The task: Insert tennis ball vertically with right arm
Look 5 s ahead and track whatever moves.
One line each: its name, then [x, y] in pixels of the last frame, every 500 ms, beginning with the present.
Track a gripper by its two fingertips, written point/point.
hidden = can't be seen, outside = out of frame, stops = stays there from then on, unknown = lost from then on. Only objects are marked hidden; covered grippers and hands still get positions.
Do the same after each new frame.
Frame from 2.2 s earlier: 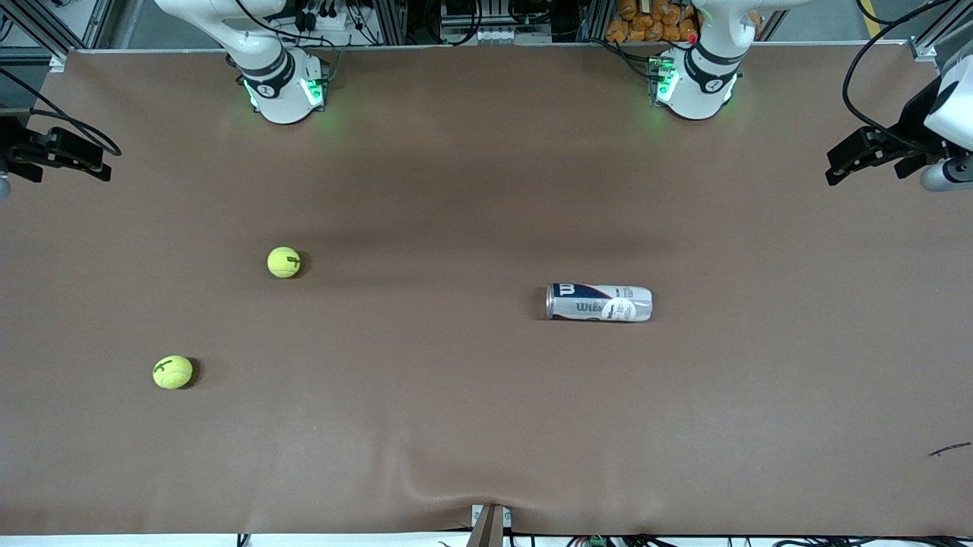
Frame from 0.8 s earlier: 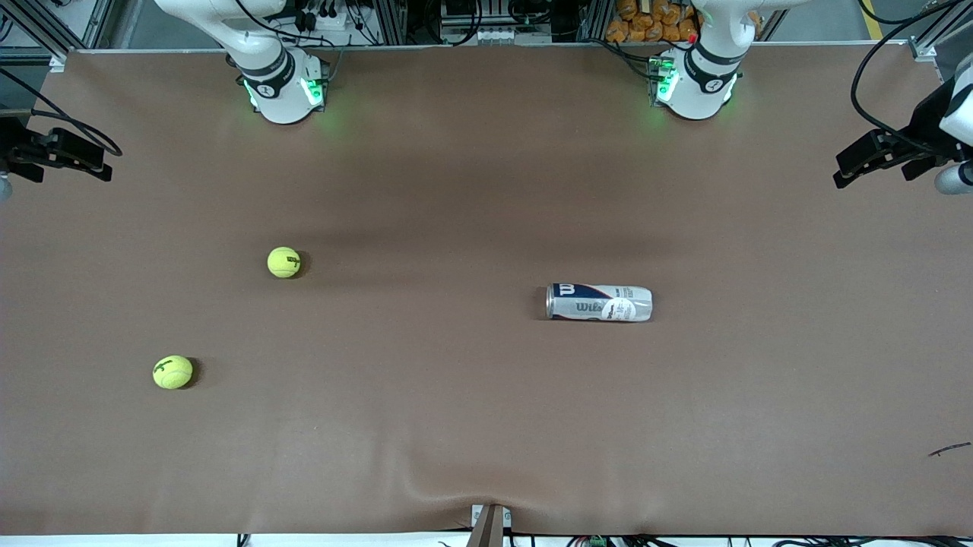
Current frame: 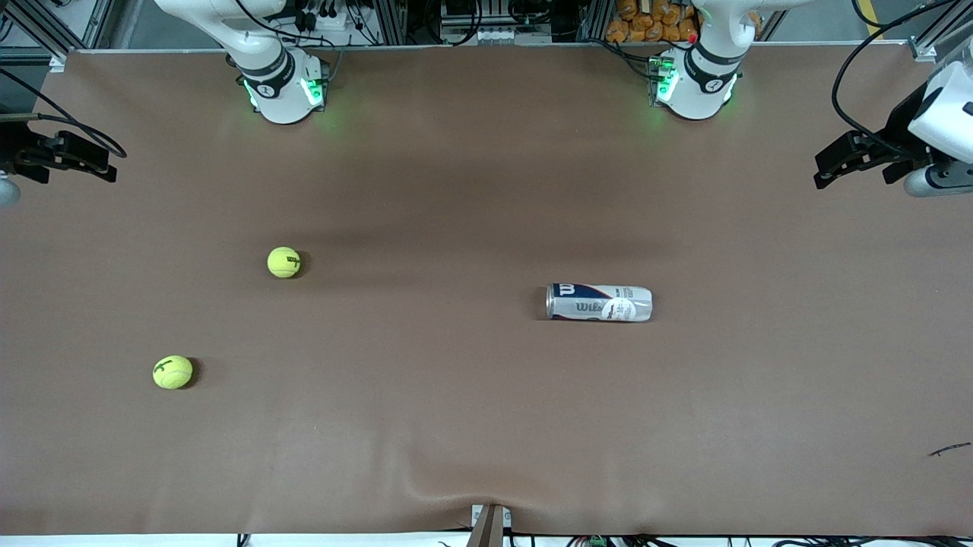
robot's left gripper: [819, 184]/[882, 178] [794, 184]/[857, 181] [746, 203]/[808, 206] [733, 226]/[793, 239] [712, 248]/[767, 271] [673, 254]/[717, 285] [626, 244]/[652, 282] [618, 257]/[628, 299] [609, 264]/[610, 305] [605, 271]/[607, 312] [599, 273]/[603, 312]
robot's right gripper: [51, 178]/[113, 176] [53, 178]/[115, 177] [53, 178]/[115, 177] [54, 178]/[115, 177] [53, 178]/[115, 177] [47, 177]/[108, 177] [47, 177]/[109, 177] [48, 177]/[109, 177] [47, 182]/[109, 182] [61, 187]/[121, 187] [98, 206]/[154, 205]

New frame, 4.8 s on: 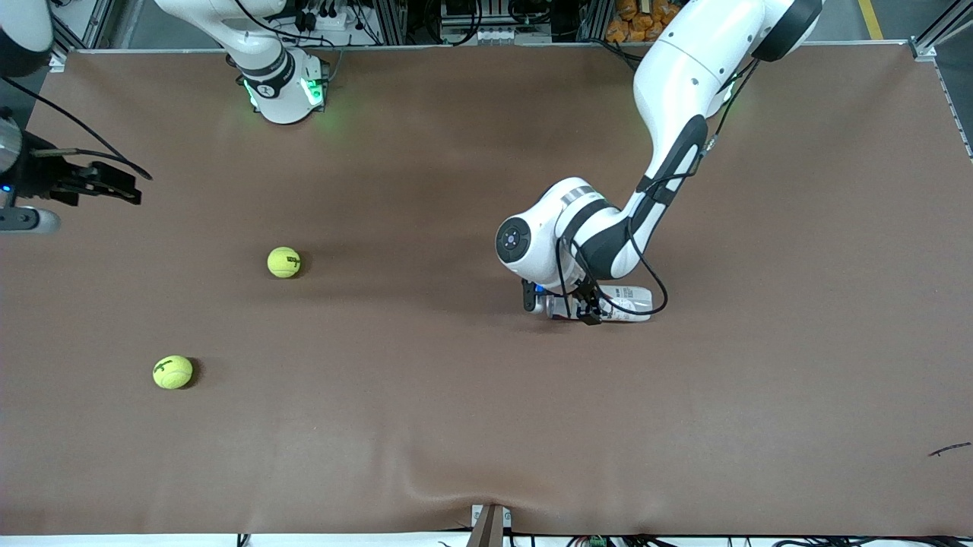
white and blue tennis ball can: [599, 302] [599, 302] [599, 302] [599, 304] [599, 305] [599, 305] [599, 305] [599, 305] [558, 310] [512, 316] [465, 317]
yellow tennis ball: [283, 261] [283, 261] [283, 261] [283, 261] [283, 261] [283, 261] [283, 261] [284, 261] [275, 260] [265, 259] [253, 253]
robot's left gripper: [599, 272]/[603, 312] [596, 275]/[600, 315] [593, 278]/[596, 317] [597, 283]/[599, 321] [597, 284]/[598, 322] [597, 285]/[598, 323] [598, 289]/[599, 320] [598, 290]/[599, 319] [579, 295]/[580, 324] [517, 301]/[522, 330] [453, 311]/[471, 337]
robot's right gripper: [81, 201]/[139, 199] [146, 208]/[198, 211] [193, 223]/[239, 227] [205, 226]/[248, 231] [233, 238]/[275, 243] [257, 253]/[296, 258] [265, 260]/[303, 265] [268, 259]/[305, 264] [274, 260]/[302, 264] [262, 261]/[287, 266] [234, 250]/[262, 256]

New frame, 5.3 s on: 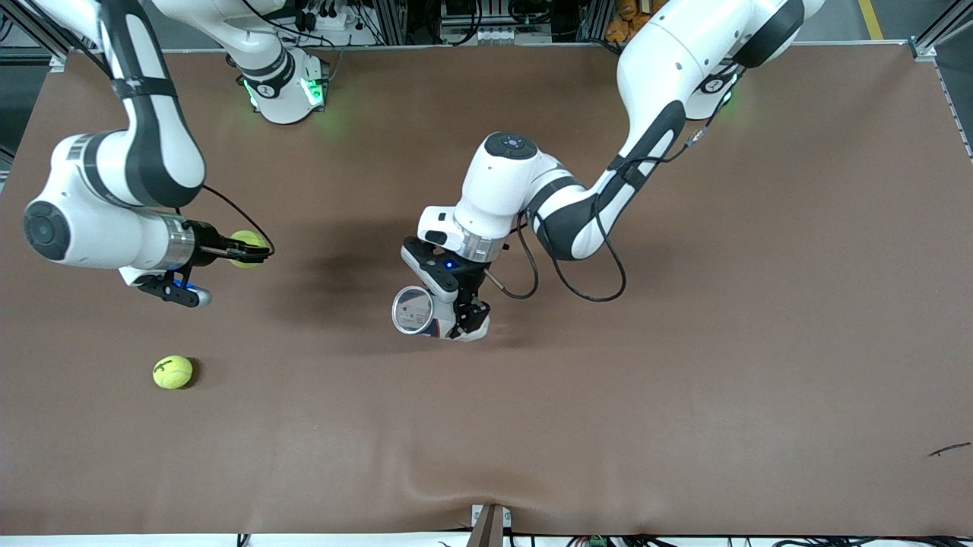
yellow tennis ball: [246, 248] [259, 245] [293, 256] [343, 282] [389, 300] [416, 302] [417, 306] [429, 315] stops
robot's left gripper: [430, 311]/[452, 336] [400, 307]/[424, 333] [402, 308]/[425, 336] [412, 309]/[432, 337] stops
robot's right gripper: [240, 244]/[266, 252] [256, 239]/[278, 250] [278, 240]/[300, 256] [343, 272]/[364, 295] [389, 300]/[404, 327] [414, 291]/[428, 319] [411, 289]/[427, 320] [397, 288]/[418, 328] [295, 311]/[327, 341] [178, 351]/[213, 376] [139, 377]/[178, 391]

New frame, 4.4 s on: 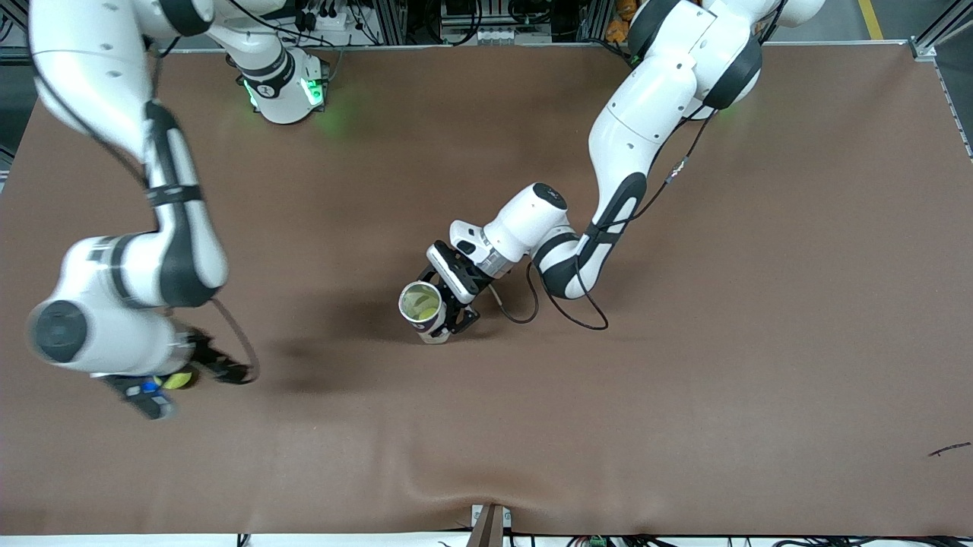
yellow tennis ball: [172, 372] [172, 372] [172, 372] [172, 372] [172, 373] [169, 375] [200, 372] [242, 364] [305, 336] [368, 308] [412, 294]
robot's right gripper: [210, 343]/[245, 369] [138, 373]/[175, 391] [135, 383]/[181, 380] [147, 371]/[190, 362] [149, 381]/[190, 366] [156, 382]/[185, 372] [156, 391]/[188, 384] [247, 360]/[279, 364] [353, 304]/[378, 321] [400, 283]/[423, 304] [398, 286]/[422, 307]

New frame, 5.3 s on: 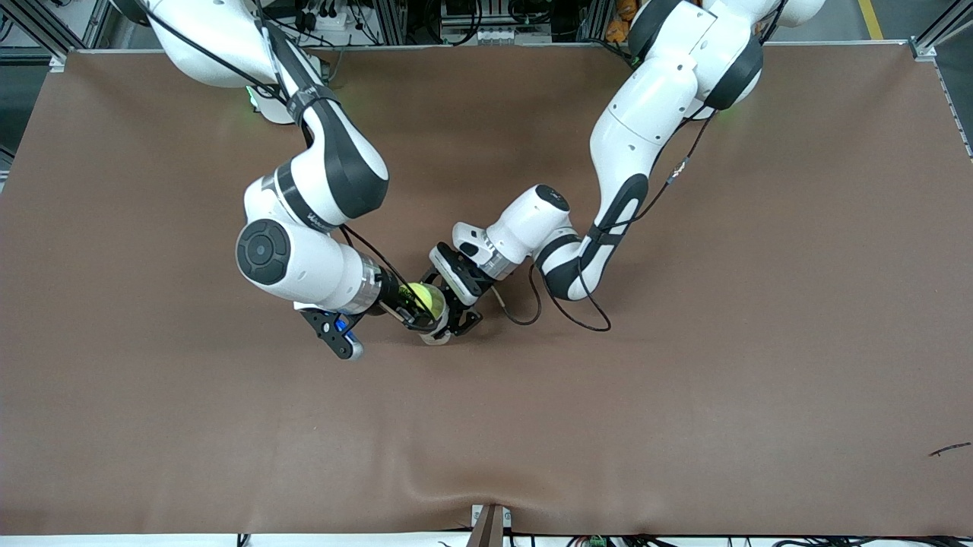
robot's left gripper: [415, 309]/[434, 337] [414, 309]/[434, 337] [414, 308]/[435, 337] [414, 304]/[438, 338] [424, 298]/[446, 331] [436, 297]/[458, 329] [454, 298]/[477, 329] [474, 314]/[500, 344] [497, 339]/[528, 369] [507, 362]/[543, 388] [511, 380]/[550, 401]
robot's right gripper: [404, 294]/[427, 315] [403, 288]/[436, 318] [402, 289]/[434, 319] [375, 300]/[414, 321] [331, 305]/[374, 317] [275, 289]/[320, 291] [234, 264]/[280, 264] [173, 251]/[218, 249] [135, 241]/[187, 235] [98, 213]/[157, 204] [85, 188]/[145, 184]

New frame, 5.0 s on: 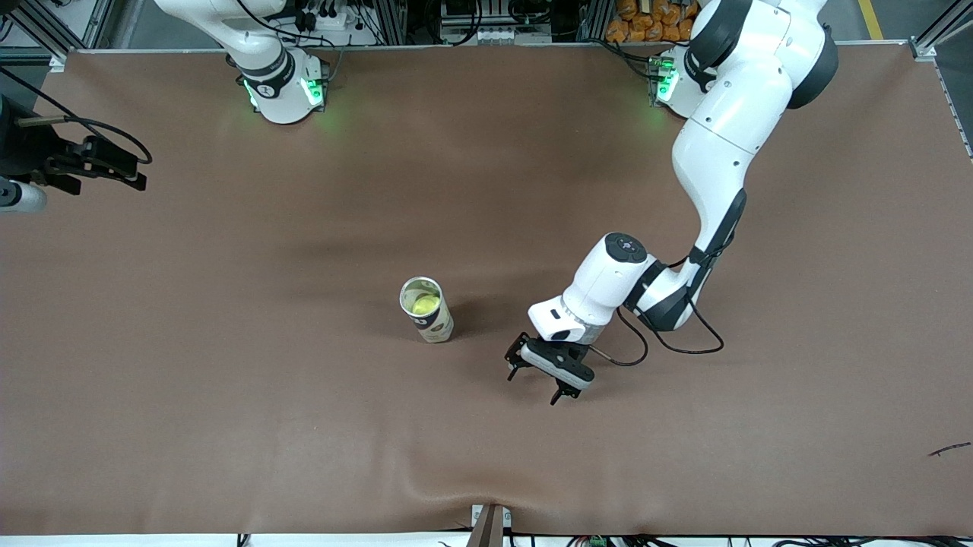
robot's left gripper: [511, 380]/[550, 401] [535, 375]/[577, 392] [579, 337]/[627, 353] [635, 279]/[692, 291] [711, 227]/[780, 230] [742, 212]/[810, 210] [765, 212]/[833, 207] [819, 190]/[884, 181] [829, 168]/[891, 156] [821, 145]/[884, 140] [829, 157]/[894, 156]
robot's right gripper: [84, 189]/[144, 184] [77, 191]/[138, 188] [75, 190]/[136, 191] [76, 190]/[137, 192] [76, 192]/[137, 193] [71, 198]/[133, 198] stops

